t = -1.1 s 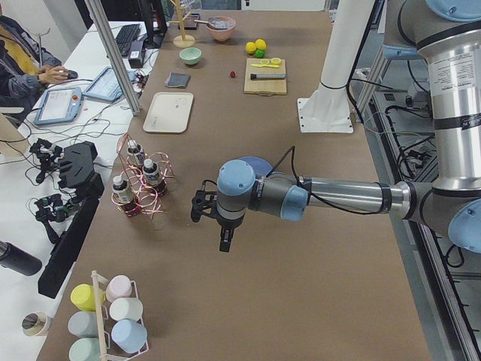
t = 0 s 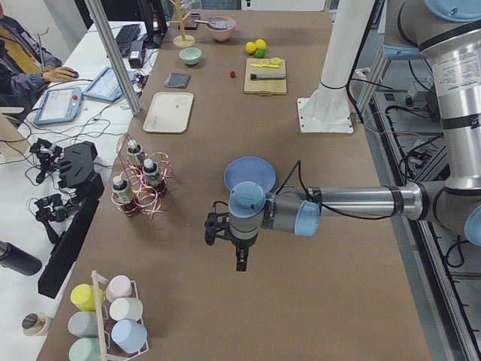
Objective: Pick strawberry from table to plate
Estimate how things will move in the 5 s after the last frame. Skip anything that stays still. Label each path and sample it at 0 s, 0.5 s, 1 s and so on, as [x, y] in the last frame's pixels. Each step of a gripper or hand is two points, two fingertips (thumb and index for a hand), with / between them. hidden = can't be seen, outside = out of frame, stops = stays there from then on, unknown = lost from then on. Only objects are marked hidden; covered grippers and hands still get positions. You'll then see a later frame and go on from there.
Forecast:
blue plate: [250, 177] [250, 177] [250, 177] [250, 177] [250, 177] [249, 176] [248, 171] [243, 151] [241, 127] [245, 121] [249, 115]
left gripper: [241, 271]/[241, 268] [242, 257]/[242, 254] [243, 243]/[243, 240] [243, 229]/[243, 225] [245, 217]/[245, 213] [247, 206]/[247, 202] [248, 198]/[248, 195] [245, 173]/[245, 170] [242, 146]/[242, 144] [247, 138]/[247, 136] [252, 130]/[252, 128]
right gripper: outside outside outside outside outside outside outside outside [229, 42]/[229, 40] [231, 55]/[231, 52] [233, 68]/[233, 65]
hand on the left: [70, 71]/[77, 74] [62, 71]/[69, 74] [54, 70]/[61, 74] [46, 69]/[53, 74] [41, 81]/[46, 85] [37, 92]/[41, 96] stops
hand on the right: [51, 69]/[59, 70] [50, 69]/[57, 71] [49, 69]/[56, 72] [47, 68]/[54, 74] [47, 71]/[51, 77] [47, 73]/[49, 80] stops

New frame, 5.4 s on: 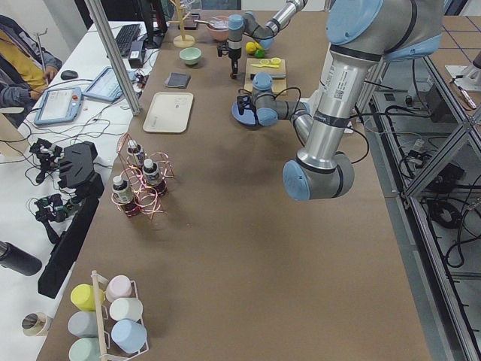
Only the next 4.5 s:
red strawberry: [232, 74] [241, 83] [250, 91] [253, 98] [255, 104] [257, 110] stops
left gripper: [255, 125]/[255, 123] [242, 138]/[242, 136] [229, 151]/[230, 149] [225, 157]/[225, 154] [222, 160]/[223, 158] [220, 163]/[221, 161] [210, 175]/[211, 172] [204, 199]/[206, 196] [199, 225]/[202, 222] [196, 244]/[199, 241]
right gripper: [234, 77]/[234, 74] [242, 84]/[242, 81] [250, 91]/[250, 89] [252, 93]/[252, 91] [251, 94]/[251, 91] [250, 94]/[250, 92] [234, 55]/[234, 53] outside outside outside

